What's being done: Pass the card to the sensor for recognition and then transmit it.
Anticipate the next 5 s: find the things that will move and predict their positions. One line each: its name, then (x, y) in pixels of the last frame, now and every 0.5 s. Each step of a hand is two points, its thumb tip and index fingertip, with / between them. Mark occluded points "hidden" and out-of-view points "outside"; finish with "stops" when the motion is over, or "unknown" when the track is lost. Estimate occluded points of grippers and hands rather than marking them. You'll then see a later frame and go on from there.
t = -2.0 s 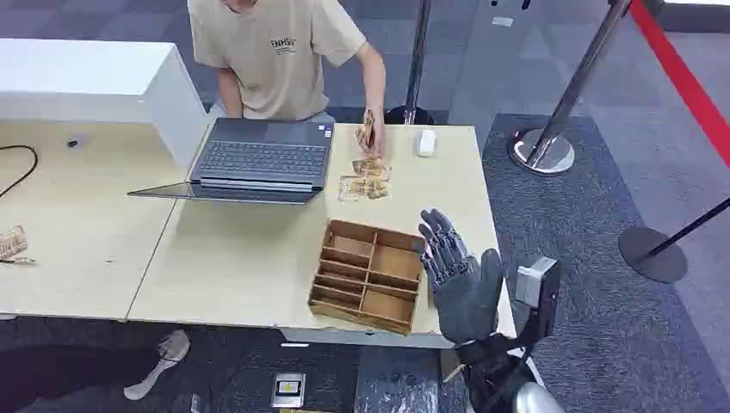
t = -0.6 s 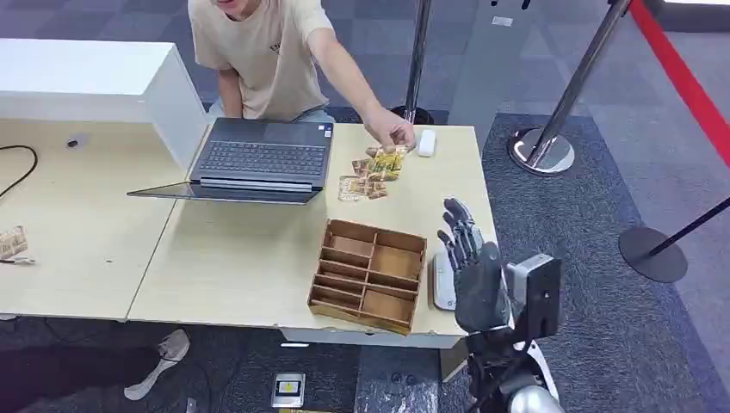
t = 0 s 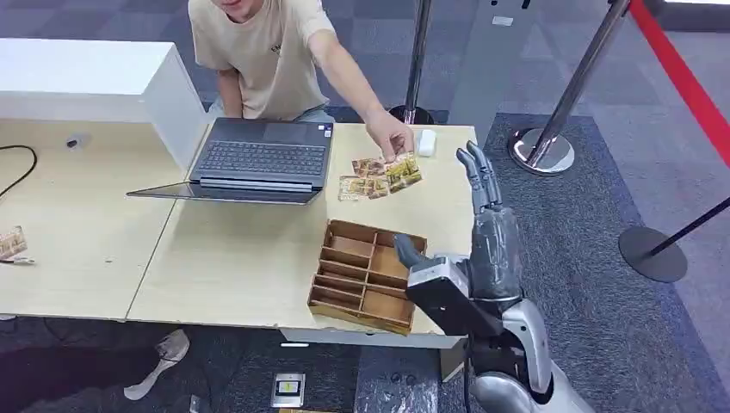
yellow printed card: (403, 173) hidden (385, 191) (383, 218) (394, 228) (413, 227) (433, 226) (445, 237) (453, 255) (457, 264) (446, 239)
hand (human) on the left: (390, 161)/(405, 157) (387, 162)/(402, 163) (378, 173)/(393, 175) (374, 190)/(389, 190) (366, 191)/(380, 193) (354, 182)/(367, 189) (342, 172)/(353, 184) (338, 169)/(349, 182) stops
right hand (robot): (399, 237)/(461, 151) (389, 223)/(408, 151) (379, 223)/(368, 168) (377, 230)/(368, 202) (390, 231)/(384, 214) (412, 228)/(411, 212) (434, 225)/(438, 210) (447, 234)/(453, 220) (455, 251)/(460, 239) (458, 260)/(464, 249) (447, 236)/(453, 222)

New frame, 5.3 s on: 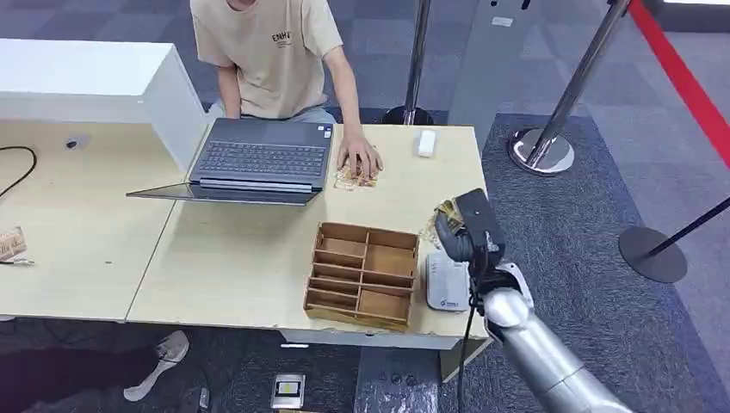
yellow printed card: (439, 224) (428, 178) (417, 132) (412, 102) hidden (387, 141) (372, 133) (349, 122) (361, 144) (375, 246) (383, 277)
brown patterned card A: (362, 172) (361, 171) (361, 170) (363, 158) stops
hand (human) on the left: (340, 168)/(354, 178) (340, 165)/(353, 177) (341, 163)/(353, 176) (350, 130)/(358, 148) (393, 118)/(391, 141) (389, 132)/(400, 144) (375, 128)/(384, 136) (350, 118)/(352, 125) (361, 129)/(363, 140) (368, 229)/(375, 243) (367, 251)/(377, 269)
right hand (robot): (440, 221)/(446, 206) (429, 175)/(435, 159) (418, 128)/(423, 112) (406, 109)/(409, 91) (408, 120)/(409, 103) (388, 156)/(403, 101) (396, 168)/(436, 110) (451, 223)/(432, 176) (464, 247)/(428, 201) (404, 241)/(442, 167) (385, 248)/(433, 170)

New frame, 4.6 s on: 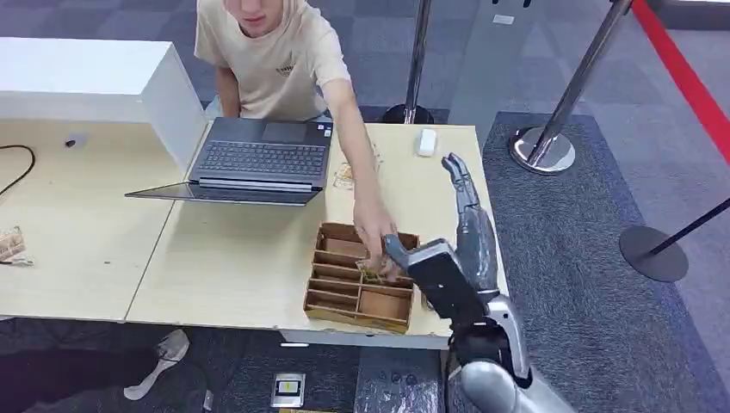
yellow printed card: (378, 270) (384, 278) (385, 279) (386, 280) (386, 280) (386, 280) (386, 280) (386, 280) (386, 280) (384, 283) (384, 293)
hand (human) on the left: (368, 253)/(376, 268) (366, 251)/(378, 269) (348, 168)/(360, 184) (340, 170)/(356, 186) (282, 112)/(287, 126) (273, 121)/(283, 132) (274, 122)/(284, 133) (322, 119)/(327, 133) (332, 161)/(350, 177) (338, 173)/(357, 187) (339, 174)/(356, 190)
right hand (robot): (389, 238)/(446, 159) (384, 250)/(430, 172) (389, 279)/(432, 205) (388, 297)/(409, 224) (384, 310)/(397, 243) (379, 318)/(390, 248) (365, 314)/(374, 243) (370, 325)/(380, 256) (373, 324)/(383, 256) (379, 327)/(389, 262) (385, 306)/(386, 284)

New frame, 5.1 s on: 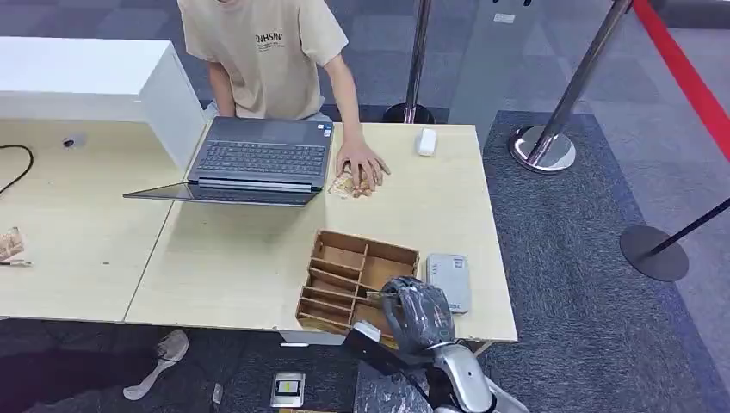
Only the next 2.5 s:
yellow printed card: (384, 296) (385, 295) (386, 259) (382, 217) (377, 177) (372, 136)
hand (human) on the left: (339, 175)/(356, 191) (309, 128)/(317, 142) (283, 114)/(288, 126) (301, 115)/(305, 128) (330, 118)/(333, 133) (358, 121)/(361, 138)
right hand (robot): (387, 301)/(384, 289) (388, 299)/(385, 287) (391, 258)/(388, 245) (387, 217)/(384, 203) (382, 178)/(379, 162) (376, 140)/(373, 122)

